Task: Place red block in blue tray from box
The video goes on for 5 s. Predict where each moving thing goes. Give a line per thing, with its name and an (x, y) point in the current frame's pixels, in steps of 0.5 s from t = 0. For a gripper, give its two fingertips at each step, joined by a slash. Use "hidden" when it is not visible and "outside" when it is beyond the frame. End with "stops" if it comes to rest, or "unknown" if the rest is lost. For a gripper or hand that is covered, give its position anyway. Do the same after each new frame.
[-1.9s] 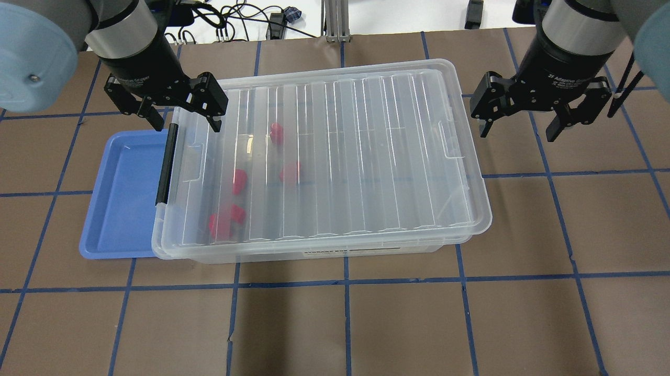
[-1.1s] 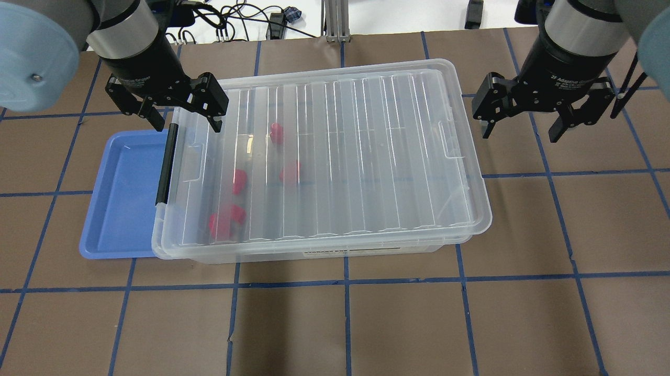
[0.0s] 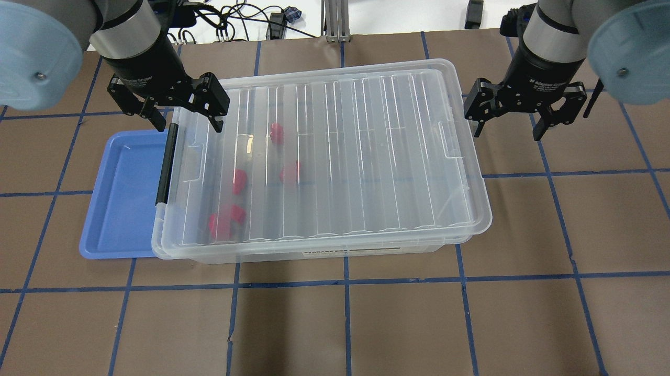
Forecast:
clear plastic lid: (322, 156) (322, 156) (322, 156) (328, 155) (338, 155) (348, 155) (374, 152) (400, 150) (420, 149) (430, 149) (433, 149)
robot's left gripper: (166, 128)/(219, 128) (166, 127)/(218, 127) (168, 126)/(220, 126) (171, 129)/(223, 128) (170, 134)/(222, 133) (167, 133)/(220, 132) (163, 130)/(216, 129) (167, 137)/(219, 137) (168, 132)/(220, 131) (178, 125)/(227, 123) (199, 130)/(241, 126)
robot's right gripper: (478, 133)/(532, 137) (466, 122)/(515, 126) (461, 133)/(507, 137) (459, 144)/(504, 147) (462, 144)/(507, 146) (483, 140)/(529, 143) (512, 135)/(558, 137) (539, 135)/(585, 136) (559, 136)/(605, 135) (570, 137)/(615, 136) (571, 136)/(616, 135)

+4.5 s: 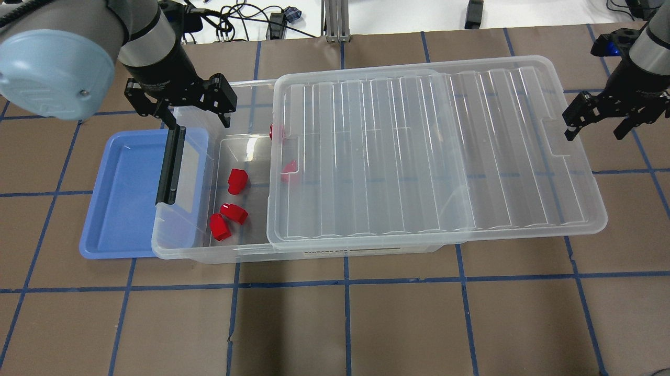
red block: (238, 181) (238, 181) (238, 181) (238, 181) (238, 181) (238, 181) (237, 181) (236, 182) (235, 183) (226, 168) (216, 150)
robot's left gripper: (178, 125)/(227, 123) (199, 130)/(242, 127) (210, 138)/(250, 135) (216, 153)/(254, 149) (221, 174)/(258, 171) (224, 180)/(260, 177) (228, 186)/(259, 183) (229, 178)/(259, 176) (230, 179)/(246, 178) (227, 171)/(241, 170) (217, 150)/(231, 149)
robot's right gripper: (570, 137)/(615, 136) (571, 136)/(616, 135) (575, 138)/(621, 135) (576, 138)/(622, 135) (576, 137)/(622, 134) (583, 129)/(631, 126) (603, 119)/(657, 115) (603, 120)/(658, 117) (602, 122)/(657, 118) (599, 124)/(652, 121) (599, 124)/(652, 121)

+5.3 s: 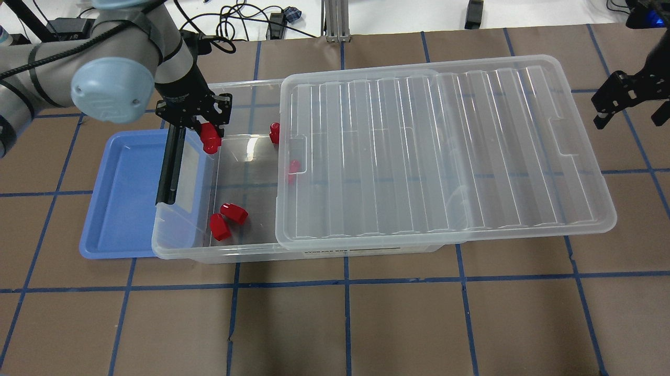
clear plastic lid: (439, 148) (439, 148) (439, 148) (439, 148) (439, 148) (439, 148) (438, 148) (431, 149) (420, 150) (410, 150) (399, 151)
red block: (209, 138) (142, 133) (135, 149) (133, 167) (133, 171) (135, 175) (142, 175) stops
robot's left gripper: (205, 135)/(221, 134) (140, 130)/(156, 128) (118, 146)/(131, 147) (134, 163)/(146, 163) (135, 170)/(147, 170) (133, 171)/(145, 171) (111, 154)/(141, 154) (113, 115)/(159, 112) (153, 112)/(207, 114) (139, 123)/(193, 122) (136, 106)/(191, 103)
robot's right gripper: (599, 125)/(653, 122) (599, 125)/(652, 122) (596, 120)/(647, 116) (598, 122)/(647, 116) (595, 127)/(643, 120) (590, 136)/(637, 130) (588, 138)/(635, 132) (581, 141)/(628, 137) (569, 145)/(615, 144) (560, 143)/(606, 143) (554, 139)/(600, 139)

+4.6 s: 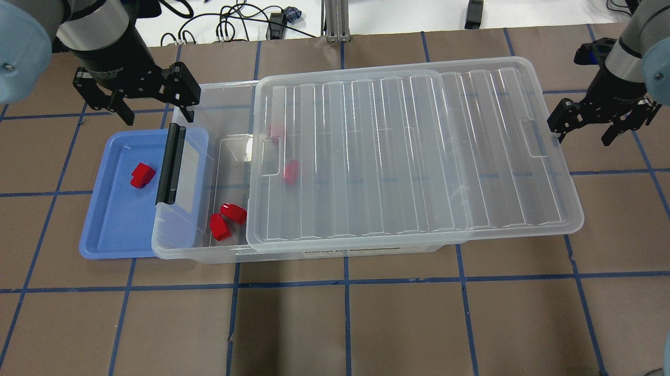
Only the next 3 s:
clear plastic lid: (407, 150) (396, 151) (385, 151) (365, 153) (345, 155) (336, 155) (326, 156)
robot's left gripper: (136, 121)/(190, 118) (140, 107)/(193, 104) (140, 113)/(193, 110) (140, 115)/(193, 112) (146, 111)/(199, 106) (138, 115)/(193, 111) (132, 114)/(187, 110)
robot's right gripper: (557, 143)/(603, 142) (553, 139)/(600, 139) (537, 137)/(584, 137) (517, 135)/(564, 135) (491, 136)/(538, 138) (479, 137)/(525, 139) (478, 137)/(524, 138)

